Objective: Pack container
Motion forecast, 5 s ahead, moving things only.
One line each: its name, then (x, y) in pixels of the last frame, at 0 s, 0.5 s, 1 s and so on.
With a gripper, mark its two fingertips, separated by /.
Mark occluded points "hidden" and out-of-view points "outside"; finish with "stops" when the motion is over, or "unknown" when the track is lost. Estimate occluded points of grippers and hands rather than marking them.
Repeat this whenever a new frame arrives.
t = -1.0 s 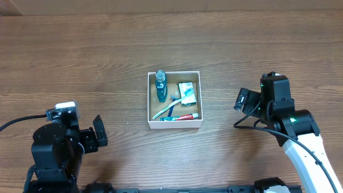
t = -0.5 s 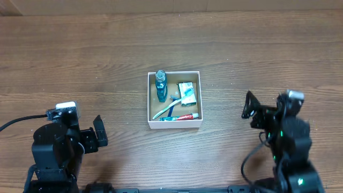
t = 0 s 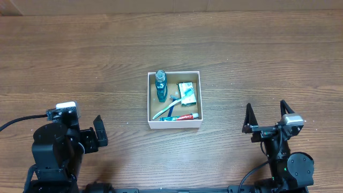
robot's left gripper: (64, 123)/(99, 118) (64, 123)/(99, 117) (64, 123)/(99, 117) (64, 123)/(99, 117) (64, 123)/(99, 118) (73, 126)/(106, 122) (85, 109)/(116, 110) (89, 114)/(118, 113) stops
robot's right gripper: (249, 104)/(280, 101) (247, 105)/(279, 102) (241, 109)/(271, 106) stops

